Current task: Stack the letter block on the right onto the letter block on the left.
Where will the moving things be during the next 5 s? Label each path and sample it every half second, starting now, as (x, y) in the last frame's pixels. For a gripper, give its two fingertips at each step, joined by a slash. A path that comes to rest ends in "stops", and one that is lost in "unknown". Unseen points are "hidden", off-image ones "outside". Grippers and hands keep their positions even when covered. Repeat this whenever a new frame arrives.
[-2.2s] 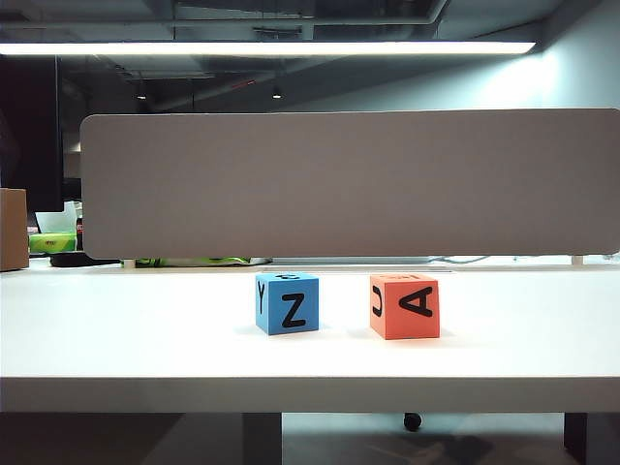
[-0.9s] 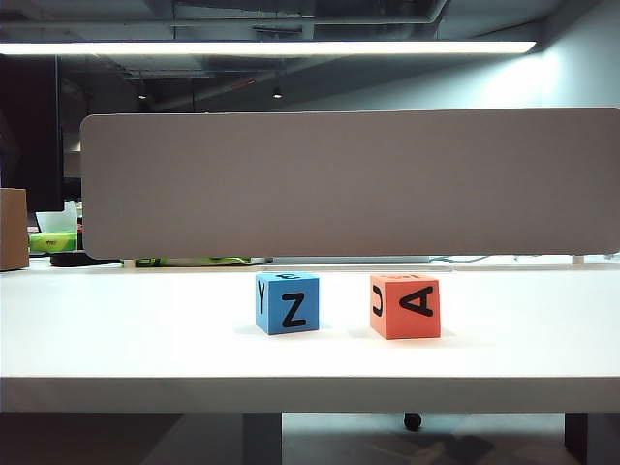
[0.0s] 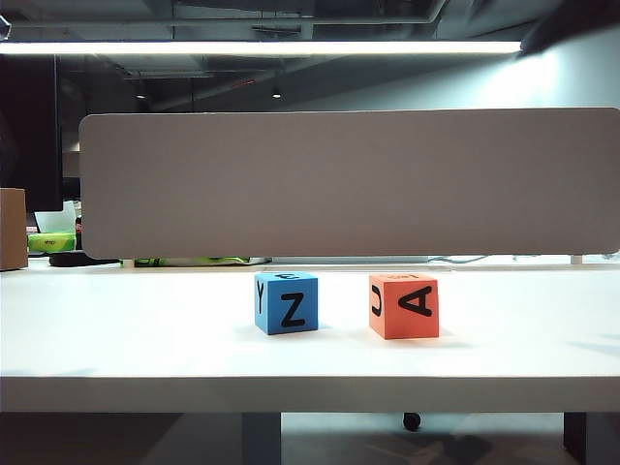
orange letter block: (405, 306) (405, 306) (405, 306) (405, 306) (398, 288) (370, 241) (311, 216) (293, 239) (290, 247) (286, 251) (286, 251)
robot's left gripper: (2, 27)/(4, 26) outside outside outside outside outside outside outside outside outside outside
robot's right gripper: (469, 39)/(514, 73) (364, 231)/(434, 241) (355, 261)/(427, 266) (363, 294)/(435, 291) (380, 313)/(433, 310) (346, 239)/(396, 240) (279, 225)/(328, 229) (272, 240)/(322, 243) (263, 238)/(318, 242) (241, 214)/(304, 221) (250, 58)/(252, 59)

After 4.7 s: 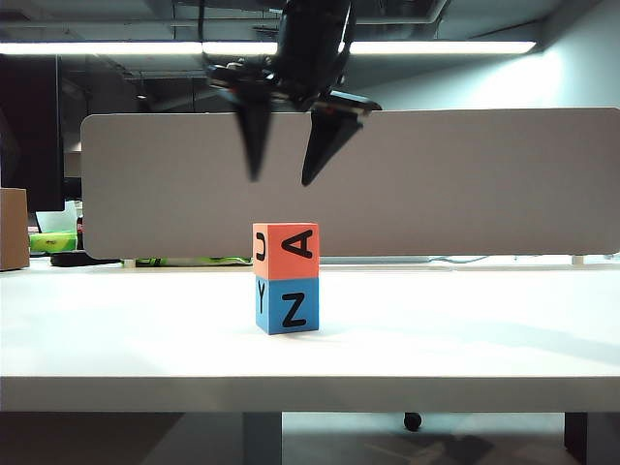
robot's right gripper: (258, 183)/(309, 186) (227, 19)/(229, 20) outside outside outside outside outside outside outside outside outside

